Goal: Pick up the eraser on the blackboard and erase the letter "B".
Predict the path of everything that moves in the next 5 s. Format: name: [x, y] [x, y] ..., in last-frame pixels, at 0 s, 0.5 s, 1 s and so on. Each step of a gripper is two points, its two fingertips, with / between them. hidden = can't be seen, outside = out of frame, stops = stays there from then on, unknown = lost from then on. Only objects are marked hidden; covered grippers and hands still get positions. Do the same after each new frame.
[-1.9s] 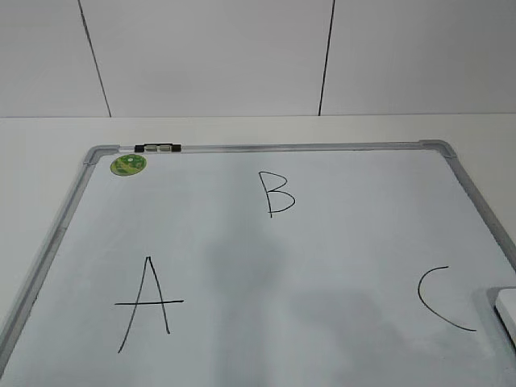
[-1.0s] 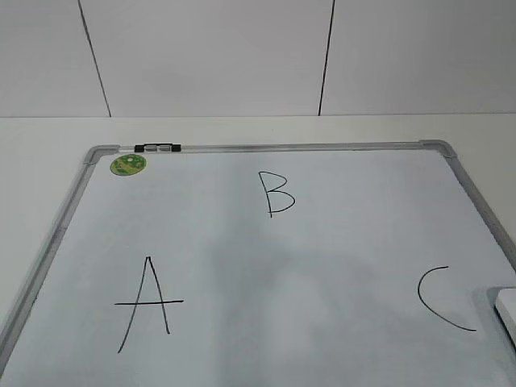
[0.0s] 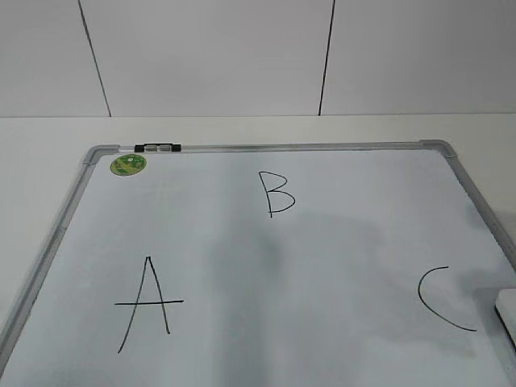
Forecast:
robot's left gripper: outside outside [11, 177]/[32, 176] [62, 198]/[79, 198] [75, 217]/[91, 218] [92, 227]/[108, 228] [92, 226]/[110, 228] [82, 228]/[105, 228] [84, 228]/[100, 228] [90, 228]/[93, 228] [91, 227]/[92, 227]

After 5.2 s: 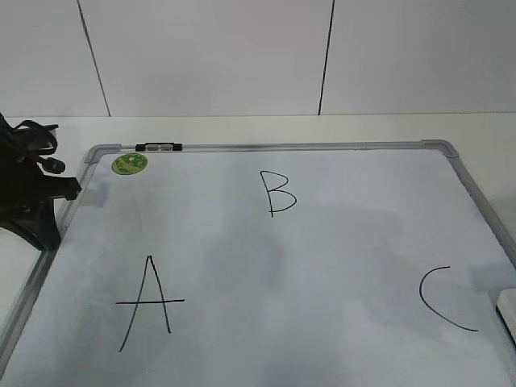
white board eraser: [514, 327] [514, 327] [514, 327] [514, 327] [514, 327] [514, 327] [514, 327] [514, 307] [505, 215] [436, 193] [361, 194]
robot's right gripper: outside outside outside outside outside outside outside outside [514, 223]/outside [389, 182]/[434, 177] [293, 171]/[329, 163]

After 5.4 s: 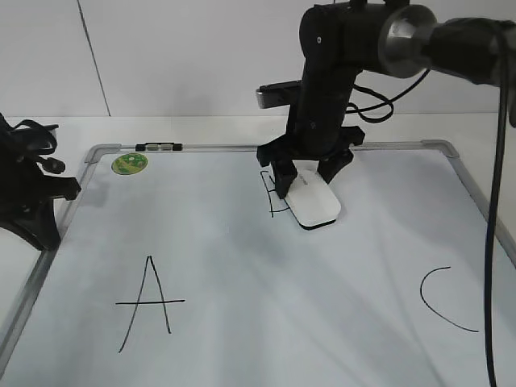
white board eraser: [307, 194] [293, 195] [272, 197] [247, 202] [304, 174] [302, 174] [302, 173] [303, 172] [308, 171] [340, 168] [405, 166]
robot's right gripper: [283, 193]/[317, 184] [279, 196]/[312, 187] [221, 214]/[255, 199] [230, 211]/[264, 200] [293, 177]/[327, 174] [274, 185]/[307, 178] [202, 220]/[237, 205] [226, 205]/[260, 196] [288, 177]/[321, 174] [305, 157]/[340, 154] [338, 150]/[376, 143]

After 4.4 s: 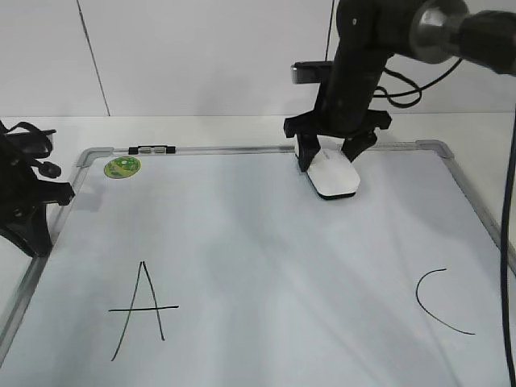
white board eraser: [327, 168] [392, 166] [457, 164] [513, 196] [496, 207] [484, 216] [479, 220] [479, 220] [479, 221] [479, 222] [477, 225]
robot's right gripper: [302, 169]/[337, 165] [324, 145]/[361, 140] [412, 166]/[459, 157] [508, 195]/outside [472, 200]/outside [454, 222]/[497, 217] [451, 220]/[494, 217] [454, 220]/[497, 216] [453, 221]/[497, 217] [452, 220]/[495, 217] [449, 224]/[492, 221]

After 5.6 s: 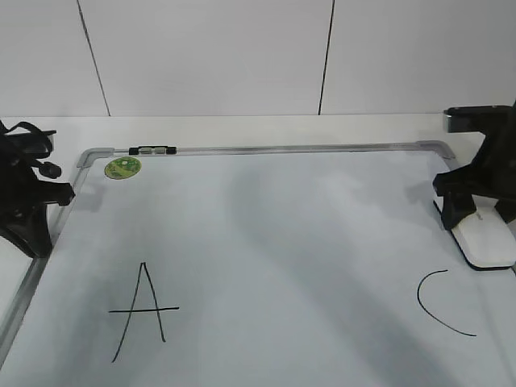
robot's left gripper: [83, 235]/[84, 235] [83, 235]/[84, 235] [83, 235]/[84, 235] [83, 235]/[84, 235] [80, 235]/[86, 235] [72, 214]/[97, 214] [65, 172]/[94, 172] outside/[27, 136] outside outside outside
robot's right gripper: [447, 226]/[494, 224] [452, 236]/[502, 232] [457, 209]/[508, 206] [448, 180]/[496, 182] [469, 126]/outside [496, 80]/outside outside outside outside stops

